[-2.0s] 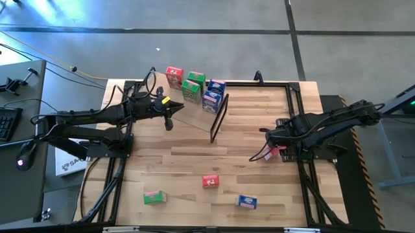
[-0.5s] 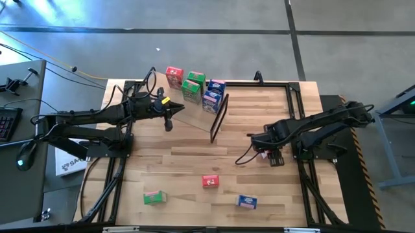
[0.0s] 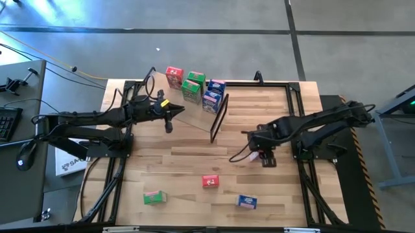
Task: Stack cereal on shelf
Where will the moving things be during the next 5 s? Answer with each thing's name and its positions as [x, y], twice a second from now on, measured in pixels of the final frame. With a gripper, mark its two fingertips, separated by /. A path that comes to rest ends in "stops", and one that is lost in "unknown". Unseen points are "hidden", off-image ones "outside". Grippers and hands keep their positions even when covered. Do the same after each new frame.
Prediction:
red cereal box: [257, 153] [225, 153] [210, 155] [207, 155] [207, 155] [207, 155] [207, 155] [207, 155] [207, 155] [207, 155] [204, 150]
robot's left gripper: [184, 108]/[185, 109] [186, 113]/[186, 114] [187, 116]/[187, 118] [187, 116]/[187, 118] [187, 124]/[187, 124] [189, 128]/[189, 128] [194, 143]/[194, 147] [201, 148]/[201, 158] [204, 145]/[203, 157] [207, 146]/[205, 158] [206, 148]/[205, 155]
robot's right gripper: [259, 155]/[258, 148] [226, 156]/[225, 148] [213, 158]/[212, 150] [208, 159]/[207, 148] [223, 163]/[223, 162] [222, 146]/[222, 146] [231, 137]/[231, 137] stops

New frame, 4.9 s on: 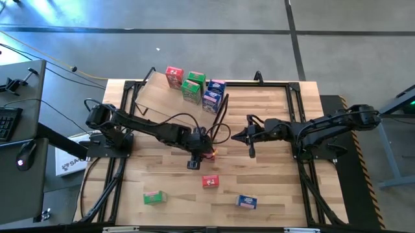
red cereal box: [207, 155] [195, 133] [183, 112] [171, 90] [170, 89] [170, 88] [170, 87] [168, 88] stops
robot's left gripper: [207, 148]/[205, 156] [191, 142]/[189, 149] [168, 108]/[167, 116] [168, 87]/[168, 94] [168, 84]/[167, 93] [168, 83]/[167, 93] [167, 83]/[167, 92] [165, 82]/[165, 91] [167, 85]/[167, 96] [165, 77]/[166, 88] [150, 80]/[152, 85]

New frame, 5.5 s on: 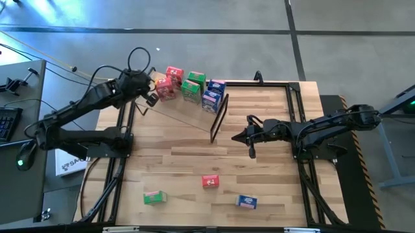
robot's left gripper: [149, 83]/[150, 83] [157, 77]/[157, 78] [153, 73]/[153, 74] [158, 90]/[158, 90] [158, 91]/[158, 91] [166, 91]/[166, 91] [167, 94]/[168, 94] [168, 90]/[169, 91] [180, 107]/[180, 107] [185, 131]/[185, 131] [185, 143]/[185, 144]

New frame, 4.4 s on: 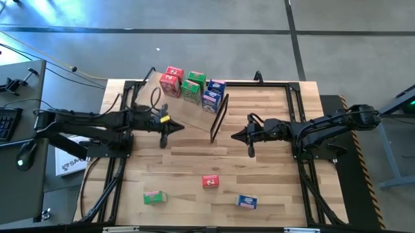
red cereal box: [210, 182] [210, 182] [210, 182] [210, 182] [210, 182] [210, 182] [210, 182] [209, 181] [199, 169] [185, 139] [171, 108]
robot's left gripper: [184, 127]/[184, 127] [184, 141]/[184, 141] [198, 162]/[197, 166] [207, 174]/[207, 186] [205, 176]/[207, 189] [206, 175]/[207, 187] [206, 177]/[207, 189] [205, 176]/[205, 184] [194, 165]/[193, 172] [168, 122]/[168, 129] [162, 97]/[162, 103]

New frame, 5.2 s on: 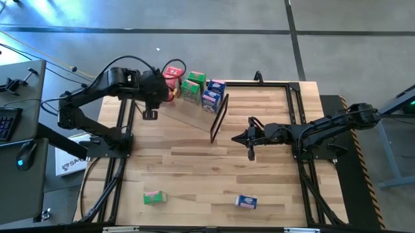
robot's left gripper: [161, 95]/[161, 101] [161, 97]/[161, 103] [160, 94]/[160, 103] [160, 90]/[160, 99] [156, 95]/[157, 103] [156, 102]/[156, 102] [159, 95]/[160, 95] [163, 104]/[163, 104] [170, 139]/[171, 142] [156, 181]/[161, 193] [148, 193]/[153, 206]

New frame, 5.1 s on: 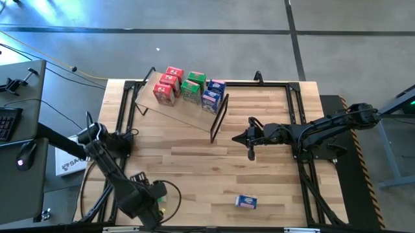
green cereal box: [155, 197] [155, 197] [155, 197] [158, 195] [165, 173] [174, 134] [182, 112] [188, 103] [188, 102] [189, 103] hidden
robot's left gripper: [147, 191]/[152, 204] [150, 190]/[154, 203] [154, 188]/[157, 199] [158, 186]/[160, 196] [161, 170]/[161, 178] [170, 125]/[168, 133] [181, 99]/[178, 107] [183, 94]/[180, 103] [183, 93]/[180, 103] [203, 108]/[203, 109] [205, 107]/[205, 107]

